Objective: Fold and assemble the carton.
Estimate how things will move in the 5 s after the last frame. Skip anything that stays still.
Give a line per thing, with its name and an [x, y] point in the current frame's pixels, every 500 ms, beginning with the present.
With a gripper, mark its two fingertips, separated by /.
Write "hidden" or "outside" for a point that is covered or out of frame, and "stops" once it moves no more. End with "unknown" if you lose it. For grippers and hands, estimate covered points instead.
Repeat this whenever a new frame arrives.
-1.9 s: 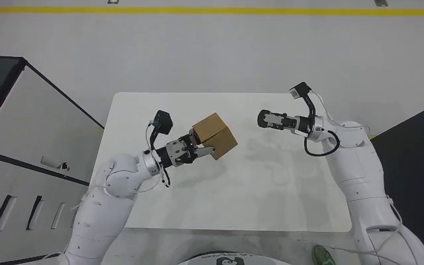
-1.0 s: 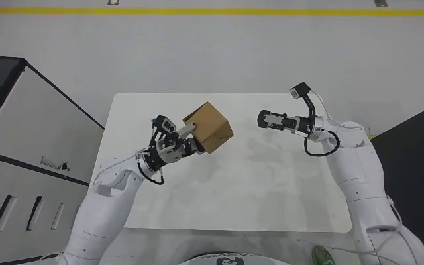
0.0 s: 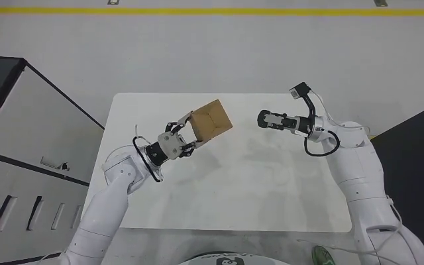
brown cardboard carton: [210, 121] [206, 117] [207, 116] [208, 124] [203, 136] [209, 140] [218, 140] [227, 140] [229, 137] [227, 125] [226, 119]
robot's left gripper: [210, 137]/[195, 114] [205, 132]/[193, 112] [209, 135]/[192, 112] [209, 136]/[194, 116] [205, 152]/[186, 130] [214, 160]/[199, 144] [220, 155]/[211, 153] [224, 134]/[225, 151] [221, 125]/[223, 148] [219, 114]/[222, 141] [214, 106]/[216, 129]

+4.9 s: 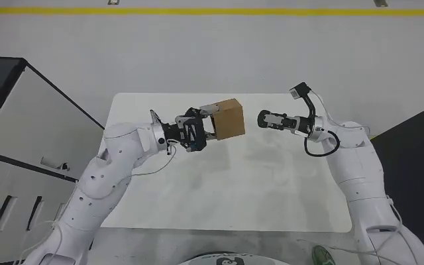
brown cardboard carton: [227, 119] [222, 120] [218, 118] [217, 121] [217, 127] [221, 134] [224, 140] [218, 135] [216, 136] [214, 139] [216, 143]
robot's left gripper: [218, 108]/[221, 133] [212, 117]/[210, 129] [213, 116]/[210, 124] [211, 124]/[206, 117] [210, 134]/[206, 123] [217, 130]/[215, 143] [216, 130]/[218, 149] [210, 123]/[214, 147] [208, 128]/[212, 150] [208, 129]/[211, 149] [209, 137]/[213, 155]

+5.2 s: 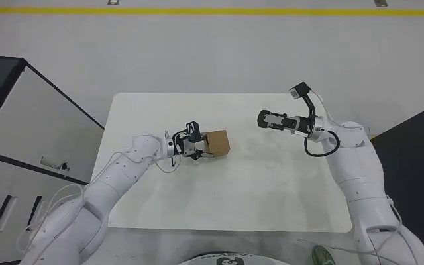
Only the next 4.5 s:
robot's left gripper: [210, 136]/[214, 154] [209, 137]/[212, 154] [206, 132]/[212, 156] [197, 121]/[208, 150] [195, 119]/[203, 150] [184, 111]/[192, 146] [167, 114]/[175, 155] stops

